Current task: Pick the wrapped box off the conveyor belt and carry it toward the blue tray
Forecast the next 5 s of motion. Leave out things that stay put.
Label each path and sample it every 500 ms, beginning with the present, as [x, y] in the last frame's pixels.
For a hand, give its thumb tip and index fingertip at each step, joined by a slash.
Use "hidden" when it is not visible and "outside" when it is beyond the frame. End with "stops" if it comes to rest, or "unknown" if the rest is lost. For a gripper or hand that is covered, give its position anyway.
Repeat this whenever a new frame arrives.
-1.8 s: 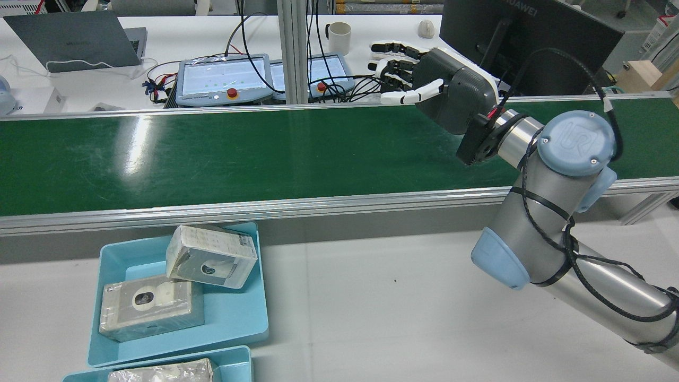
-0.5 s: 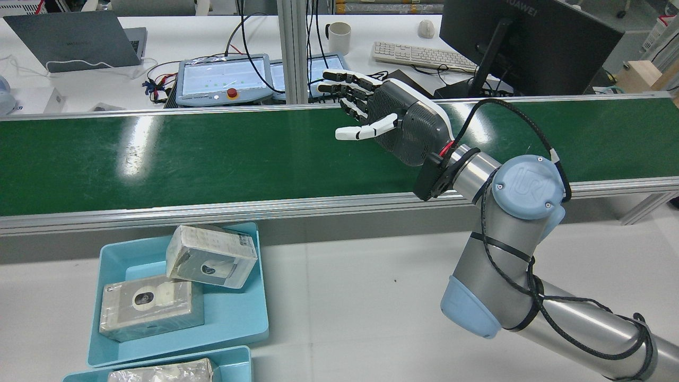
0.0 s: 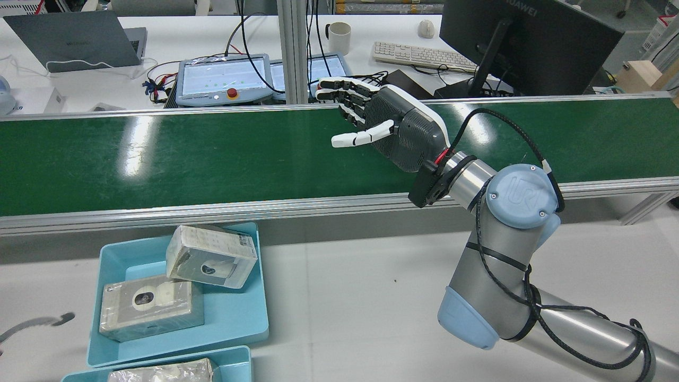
large white wrapped box: hidden hidden hidden hidden hidden hidden hidden [3, 164] [6, 160] [12, 154] [21, 152]
small white wrapped box: [211, 256] [211, 256] [210, 256] [211, 258] [221, 257] [213, 257] [214, 257] [211, 257] [181, 289] [130, 381] [155, 380]
five-fingered robot hand: [332, 141]/[318, 84] [331, 144]/[318, 86] [335, 140]/[323, 83] [352, 121]/[344, 65] [353, 121]/[345, 68] [352, 122]/[343, 70] [351, 121]/[342, 69] [350, 121]/[342, 69] [350, 124]/[341, 70] [354, 128]/[342, 75] [357, 126]/[351, 74]

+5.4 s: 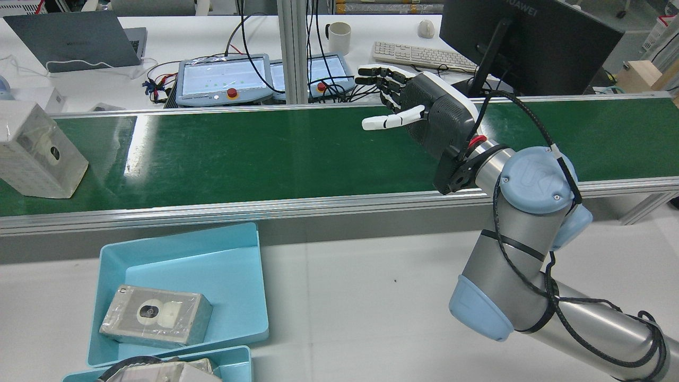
large white wrapped box: [31, 150] [41, 149] [59, 147] [79, 146] [92, 145] [112, 144] [130, 143] [151, 142] [170, 142] [187, 141] [205, 140]
small white wrapped box: [165, 379] [185, 377] [197, 374] [197, 376] [196, 377] [195, 377] [195, 377] [195, 377] hidden hidden hidden
five-fingered robot hand: [363, 124]/[359, 70] [362, 122]/[354, 63] [362, 122]/[355, 67] [359, 127]/[353, 74] [356, 132]/[349, 78] [354, 134]/[347, 79] [354, 134]/[347, 79] [353, 135]/[346, 80] [345, 139]/[339, 85] [335, 145]/[330, 90] [331, 145]/[328, 93]

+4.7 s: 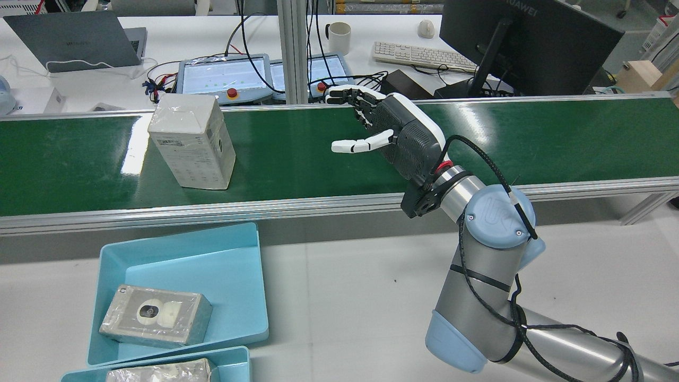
large white wrapped box: [193, 141] [211, 140] [229, 139] [246, 138] [262, 137] [274, 134] [287, 132] [285, 133] [262, 146] [232, 179] [198, 221]
grey box in crinkled wrap: [161, 377] [161, 377] [161, 377] [161, 377] [161, 377] [162, 378] [162, 380] [170, 378] stops
five-fingered robot hand: [332, 146]/[327, 92] [331, 145]/[328, 93] [329, 144]/[328, 93] [324, 147]/[324, 92] [319, 151]/[319, 91] [299, 147]/[309, 91] [279, 144]/[300, 90] [278, 153]/[283, 92] [264, 172]/[261, 93] [236, 208]/[231, 124] [199, 248]/[189, 169]

